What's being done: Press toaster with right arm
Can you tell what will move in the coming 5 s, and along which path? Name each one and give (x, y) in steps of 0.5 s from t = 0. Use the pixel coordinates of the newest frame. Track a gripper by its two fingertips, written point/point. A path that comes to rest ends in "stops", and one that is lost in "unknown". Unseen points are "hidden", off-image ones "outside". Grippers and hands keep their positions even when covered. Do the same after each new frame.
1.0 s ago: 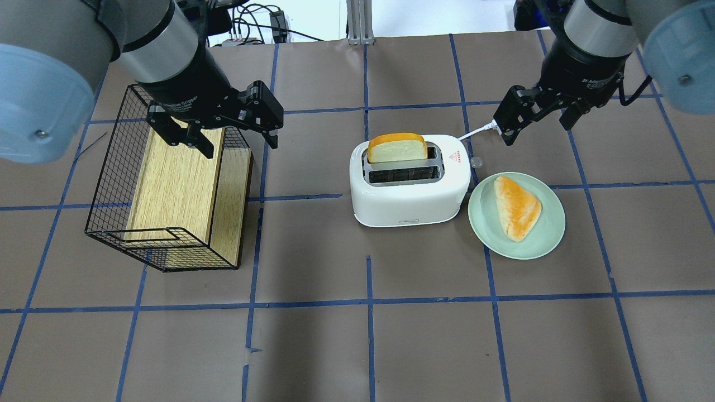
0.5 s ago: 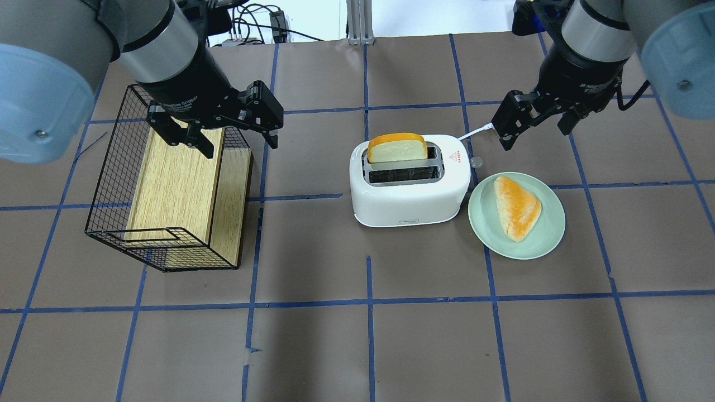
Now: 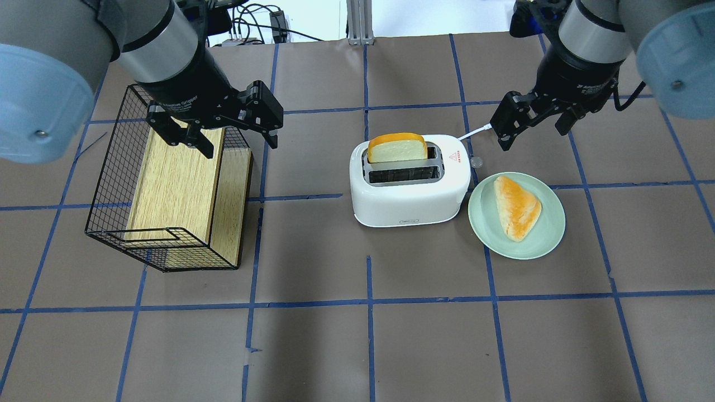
right gripper: (505, 148)/(562, 134) (508, 148)/(535, 125) (505, 157)/(513, 140) (500, 150)/(506, 146) (493, 151)/(499, 150) (488, 158)/(493, 157) (483, 166)/(488, 165) (480, 170)/(486, 168) stops

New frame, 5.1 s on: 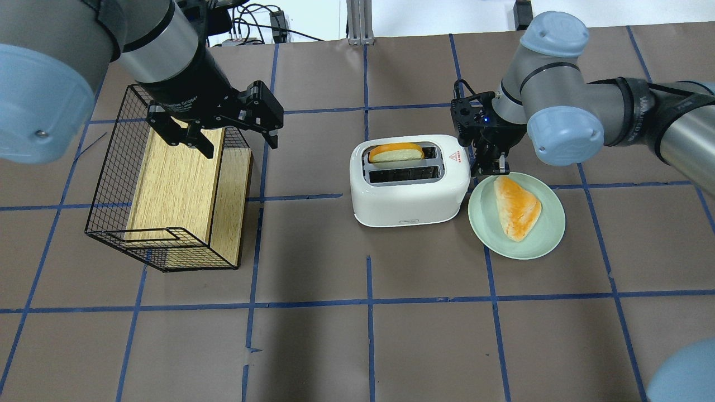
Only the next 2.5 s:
right gripper: (477, 174)/(483, 173) (483, 154)/(490, 153) (483, 139)/(493, 131) (484, 148)/(505, 127) (497, 154)/(541, 133) (504, 153)/(561, 138)

